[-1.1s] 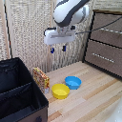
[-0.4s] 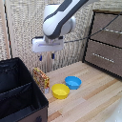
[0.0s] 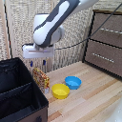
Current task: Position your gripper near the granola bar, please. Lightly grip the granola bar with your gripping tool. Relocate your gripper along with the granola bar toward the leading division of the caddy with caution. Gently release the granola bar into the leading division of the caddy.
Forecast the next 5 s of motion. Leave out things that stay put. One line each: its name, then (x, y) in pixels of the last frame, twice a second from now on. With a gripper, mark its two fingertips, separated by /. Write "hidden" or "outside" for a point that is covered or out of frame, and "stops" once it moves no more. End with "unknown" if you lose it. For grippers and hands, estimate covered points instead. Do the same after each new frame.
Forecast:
yellow granola bar box: (41, 80) (41, 80) (41, 80) (41, 80) (41, 80) (40, 78) (41, 66) (42, 54) (42, 43) (39, 39) (33, 41)
gripper: (44, 65)/(32, 66) (41, 68)/(30, 70) (45, 66)/(34, 68) (44, 74)/(34, 76) (44, 76)/(36, 78) (40, 77)/(37, 78) (41, 66)/(37, 67) (43, 51)/(40, 51) (44, 39)/(41, 38) (44, 35)/(40, 34) (39, 37)/(35, 37)

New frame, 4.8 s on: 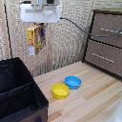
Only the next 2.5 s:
yellow granola bar box: (37, 39) (28, 44) (20, 49) (12, 55) (8, 62) (9, 74)
gripper: (42, 36)/(38, 35) (33, 41)/(29, 40) (27, 46)/(23, 45) (20, 49)/(16, 48) (15, 54)/(12, 53) (15, 68)/(12, 67)

